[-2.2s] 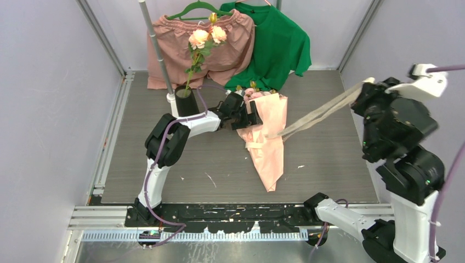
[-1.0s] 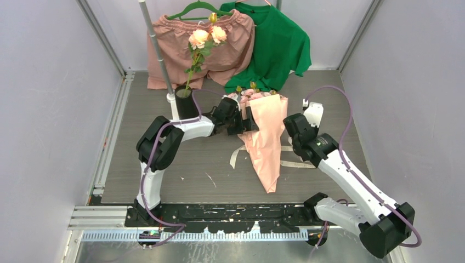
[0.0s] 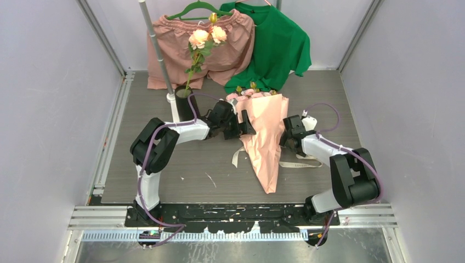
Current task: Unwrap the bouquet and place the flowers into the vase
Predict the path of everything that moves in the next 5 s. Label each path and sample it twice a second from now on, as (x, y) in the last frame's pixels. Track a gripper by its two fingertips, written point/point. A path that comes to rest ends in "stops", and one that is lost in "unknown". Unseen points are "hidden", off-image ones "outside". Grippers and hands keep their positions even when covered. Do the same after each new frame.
cream ribbon: (288, 154) (295, 149) (301, 143) (302, 143) (302, 143) (305, 143) (305, 143) (306, 142) (313, 139) (317, 141) (318, 138)
pink wrapping paper: (265, 137) (265, 137) (265, 136) (264, 136) (261, 137) (253, 141) (247, 145) stops
robot's left gripper: (240, 137)/(255, 133) (240, 137)/(255, 133) (241, 137)/(257, 135) (255, 138)/(272, 143) (261, 146)/(279, 151) (245, 151)/(263, 154) (243, 152)/(260, 155) (242, 151)/(260, 154) (238, 153)/(256, 157) (234, 155)/(252, 157) (227, 158)/(245, 159)
robot's right gripper: (287, 145)/(300, 152) (292, 143)/(292, 143) (309, 128)/(309, 128) (311, 114)/(319, 122) (289, 124)/(297, 130) (284, 139)/(291, 146) (282, 133)/(286, 137) (293, 131)/(293, 131) (342, 116)/(342, 116) (317, 109)/(330, 123) (271, 133)/(287, 140)

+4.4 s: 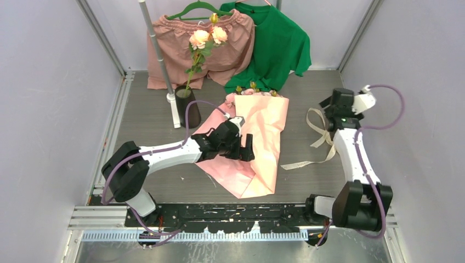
pink wrapping paper: (247, 145) (248, 145) (249, 144) (245, 136) (245, 136) (247, 137) (248, 138) (250, 139) (253, 142) (258, 147) (258, 148)
pink rose stem: (252, 124) (250, 122) (247, 121) (244, 116) (244, 116) (245, 118) (246, 119) (248, 121) stops
robot's left gripper: (235, 154)/(253, 157) (227, 159)/(244, 160) (237, 147)/(253, 146) (236, 139)/(251, 136) (232, 144)/(247, 142) (235, 137)/(252, 138) (239, 134)/(256, 136) (246, 134)/(263, 137) (254, 133)/(270, 136) (296, 151)/(312, 157) (285, 161)/(300, 167)
robot's right gripper: (328, 104)/(339, 119) (272, 130)/(288, 138) (272, 137)/(274, 138) (271, 130)/(271, 130) (274, 116)/(286, 121) (284, 109)/(297, 116) (287, 114)/(300, 121) (286, 118)/(299, 124) (289, 119)/(300, 124) (312, 105)/(325, 112) (314, 108)/(328, 116)

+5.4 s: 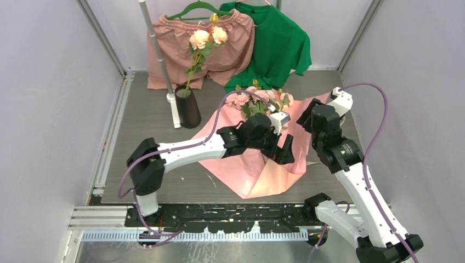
pink wrapping paper: (258, 148) (265, 148) (265, 148) (266, 147) (266, 145) (264, 147) (263, 149) (264, 154) stops
robot's left gripper: (278, 149)/(294, 160) (237, 165)/(254, 173) (220, 155)/(237, 156) (232, 145)/(247, 143) (233, 139)/(248, 136) (240, 145)/(257, 146) (262, 178)/(278, 186) (268, 196)/(284, 205) (274, 205)/(289, 212) (267, 202)/(284, 209) (264, 196)/(279, 201)
robot's right gripper: (305, 112)/(319, 119) (289, 133)/(301, 139) (287, 150)/(292, 153) (285, 140)/(285, 140) (283, 133)/(283, 133) (292, 132)/(292, 132) (299, 127)/(299, 127) (303, 126)/(303, 126) (304, 131)/(305, 131) (301, 131)/(303, 133) (295, 139)/(305, 147)

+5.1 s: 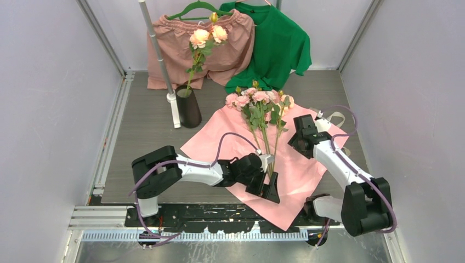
robot's left gripper: (263, 195)/(279, 200) (263, 194)/(277, 198) (261, 184)/(275, 185) (259, 172)/(272, 172) (258, 180)/(273, 183) (259, 175)/(276, 181) (241, 153)/(261, 161) (230, 156)/(249, 162) (228, 156)/(247, 162) (229, 132)/(246, 133) (250, 119)/(260, 117)
robot's right gripper: (295, 145)/(305, 152) (297, 157)/(297, 157) (293, 145)/(293, 145) (293, 141)/(293, 141) (299, 132)/(299, 132) (293, 134)/(298, 138) (278, 134)/(286, 137) (276, 138)/(277, 138) (279, 132)/(280, 132) (278, 128)/(279, 128) (274, 137)/(274, 137)

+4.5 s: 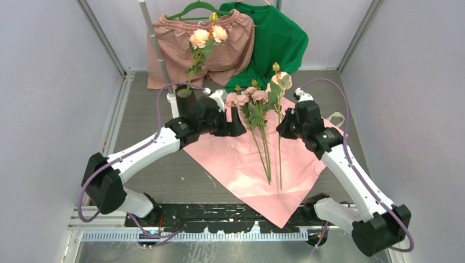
peach rose stem: (279, 113) (272, 118) (267, 117) (266, 116) (257, 110) (204, 87) (156, 60) (157, 38) (160, 36) (162, 44) (164, 53)
robot's left gripper: (229, 130)/(246, 131) (250, 119)/(260, 117) (261, 126)/(270, 124) (269, 128)/(273, 128) (269, 127)/(269, 127) (231, 110)/(232, 110) (170, 74)/(171, 74) (160, 40)/(162, 40) (164, 38)/(166, 37) (165, 54)/(167, 54) (171, 67)/(172, 67)
robot's right gripper: (278, 129)/(279, 129) (274, 137)/(274, 137) (268, 135)/(269, 135) (267, 136)/(267, 136) (264, 136)/(271, 135) (273, 130)/(284, 129) (270, 132)/(280, 131) stops

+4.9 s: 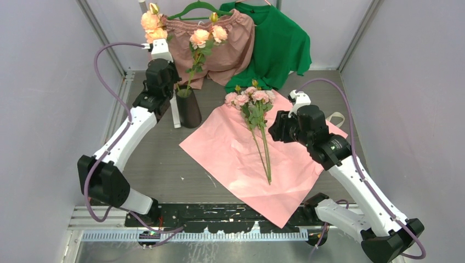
peach rose stem: (164, 52) (166, 57) (167, 61) (169, 65) stops
pink rose stem: (250, 124) (250, 124) (250, 124) (250, 124) (250, 124) (250, 124) (246, 120) (241, 107) (244, 101) (250, 100) (254, 99)
robot's left gripper: (170, 66)/(172, 66) (166, 74)/(179, 71) (167, 80)/(185, 78) (163, 86)/(183, 84) (178, 114)/(197, 114) (190, 126)/(208, 127) (192, 126)/(212, 127) (217, 124)/(232, 124) (238, 114)/(248, 114) (243, 115)/(252, 115) (252, 118)/(259, 119)
robot's right gripper: (269, 130)/(279, 128) (269, 130)/(279, 129) (268, 131)/(278, 129) (261, 131)/(271, 131) (254, 137)/(263, 137) (250, 141)/(259, 141) (252, 141)/(252, 141) (244, 129)/(244, 129) (250, 130)/(250, 130) (257, 129)/(258, 129) (255, 130)/(255, 130)

